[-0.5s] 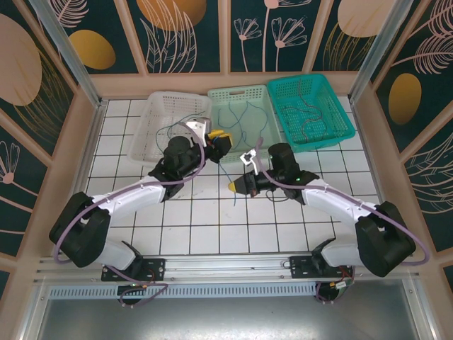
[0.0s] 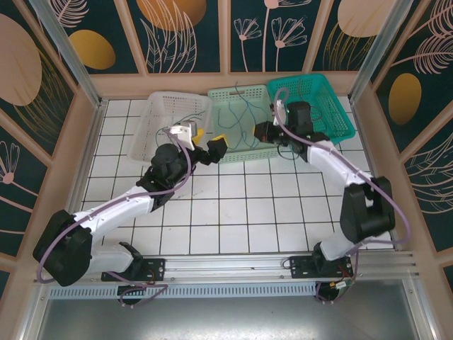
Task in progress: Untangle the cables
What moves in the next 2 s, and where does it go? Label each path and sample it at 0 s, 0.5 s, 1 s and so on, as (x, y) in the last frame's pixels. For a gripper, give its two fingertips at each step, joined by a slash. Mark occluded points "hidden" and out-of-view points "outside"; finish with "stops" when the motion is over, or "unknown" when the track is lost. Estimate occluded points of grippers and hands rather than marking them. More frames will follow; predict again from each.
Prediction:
blue cable: (250, 113) (242, 119) (239, 122) stops
robot's left gripper: (203, 130)/(224, 136) (190, 142)/(213, 144) (151, 153)/(178, 148) (120, 161)/(146, 155) (117, 157)/(142, 152)
robot's right gripper: (254, 131)/(254, 131) (249, 127)/(261, 131) (287, 141)/(312, 142) (308, 157)/(330, 161) (307, 153)/(331, 156)

